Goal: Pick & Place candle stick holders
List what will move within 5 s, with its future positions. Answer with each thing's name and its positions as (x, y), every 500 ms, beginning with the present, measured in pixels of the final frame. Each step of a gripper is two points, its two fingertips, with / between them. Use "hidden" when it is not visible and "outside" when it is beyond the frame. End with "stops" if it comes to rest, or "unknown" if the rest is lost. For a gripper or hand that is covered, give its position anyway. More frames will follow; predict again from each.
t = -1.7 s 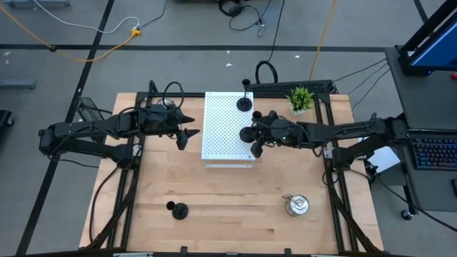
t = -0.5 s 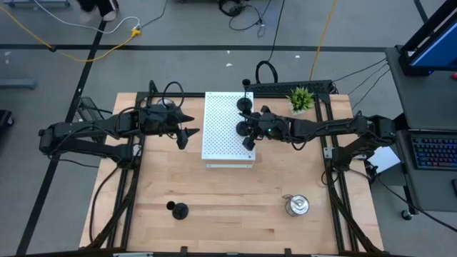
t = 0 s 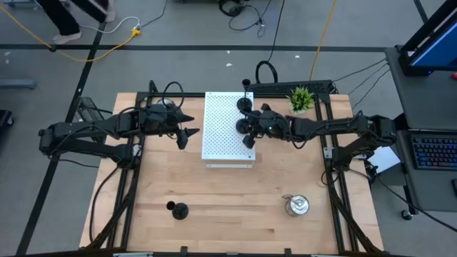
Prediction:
robot's left gripper: (195, 119)/(200, 129) (195, 119)/(200, 129) (195, 119)/(199, 129) (195, 119)/(200, 129) (195, 119)/(199, 129) (195, 119)/(200, 129) (195, 119)/(200, 129) (197, 118)/(202, 126) (199, 119)/(204, 127) (189, 127)/(195, 136) (171, 152)/(179, 159)
robot's right gripper: (241, 121)/(241, 121) (241, 121)/(241, 121) (240, 122)/(242, 120) (240, 123)/(242, 119) (239, 124)/(244, 116) (245, 122)/(250, 113) (254, 131)/(258, 121) (270, 128)/(272, 124) (281, 127)/(281, 127) (285, 128)/(285, 128) (285, 128)/(285, 128)

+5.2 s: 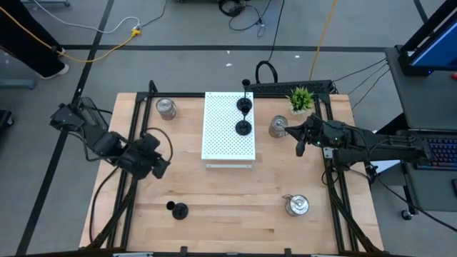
robot's left gripper: (162, 156)/(171, 163) (145, 176)/(153, 186) (144, 197)/(152, 207) (157, 211)/(164, 220) (165, 206)/(172, 217) (165, 207)/(171, 217) (162, 208)/(169, 219) (164, 202)/(170, 213) (170, 203)/(176, 214) (174, 201)/(180, 212) (175, 199)/(182, 210)

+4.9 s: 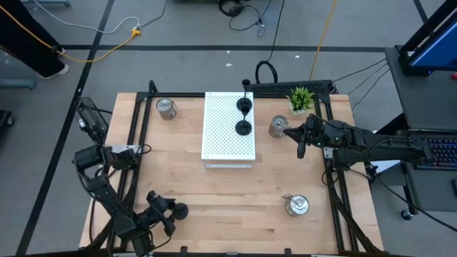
black candlestick holder: (178, 210) (178, 210) (179, 209) (179, 209) (179, 202) (181, 201) (189, 196) (208, 185) (222, 171) (229, 172) (238, 179)
robot's left gripper: (175, 199)/(182, 210) (175, 199)/(182, 210) (177, 196)/(184, 207) (178, 195)/(185, 205) (182, 199)/(182, 200) (184, 202)/(184, 202) (194, 197)/(195, 197) (216, 186)/(216, 186) (228, 170)/(228, 170) (237, 174)/(237, 175) (243, 181)/(244, 182)
robot's right gripper: (284, 131)/(284, 131) (284, 131)/(284, 131) (284, 131)/(284, 131) (284, 131)/(284, 131) (284, 131)/(284, 131) (284, 131)/(284, 131) (284, 131)/(284, 131) (278, 141)/(278, 141) (260, 161)/(260, 161) (243, 171)/(241, 165) (237, 175)/(235, 164)

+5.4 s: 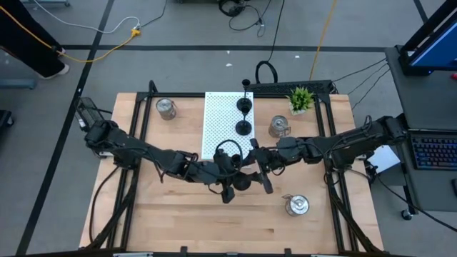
black candlestick holder: (240, 173) (241, 176) (242, 175) (243, 173) (246, 164) (246, 150) (246, 145) stops
robot's left gripper: (245, 176)/(245, 176) (246, 177)/(246, 177) (247, 176)/(248, 176) (247, 173)/(248, 177) (233, 172)/(237, 182) (218, 174)/(222, 186) (215, 170)/(219, 182) (209, 168)/(210, 179) (196, 163)/(196, 173) stops
robot's right gripper: (237, 178)/(235, 168) (235, 173)/(234, 166) (235, 170)/(235, 169) (236, 169)/(236, 169) (239, 160)/(239, 160) (241, 145)/(241, 144) (241, 139)/(241, 139) (241, 134)/(241, 134) stops

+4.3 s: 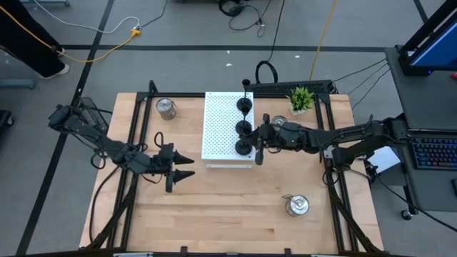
robot's left gripper: (195, 162)/(195, 173) (195, 162)/(195, 173) (195, 162)/(195, 173) (195, 162)/(195, 173) (194, 162)/(195, 173) (194, 164)/(195, 174) (194, 164)/(194, 175) (194, 162)/(195, 171) (197, 155)/(197, 164) (188, 127)/(193, 134) (175, 107)/(184, 109)
robot's right gripper: (240, 136)/(240, 135) (239, 135)/(239, 135) (239, 136)/(239, 135) (238, 138)/(240, 132) (238, 141)/(241, 131) (245, 142)/(248, 131) (263, 143)/(266, 133) (273, 141)/(274, 135) (282, 142)/(282, 141) (284, 141)/(284, 141) (284, 138)/(284, 138)

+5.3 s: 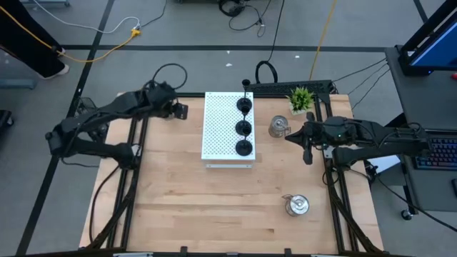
robot's left gripper: (173, 107)/(182, 108) (168, 102)/(177, 103) (166, 95)/(176, 95) (161, 95)/(176, 98) (155, 99)/(171, 102) (157, 102)/(173, 106) (157, 104)/(173, 108) (154, 100)/(171, 103) (151, 101)/(168, 105) (151, 102)/(168, 104) (150, 107)/(167, 106)

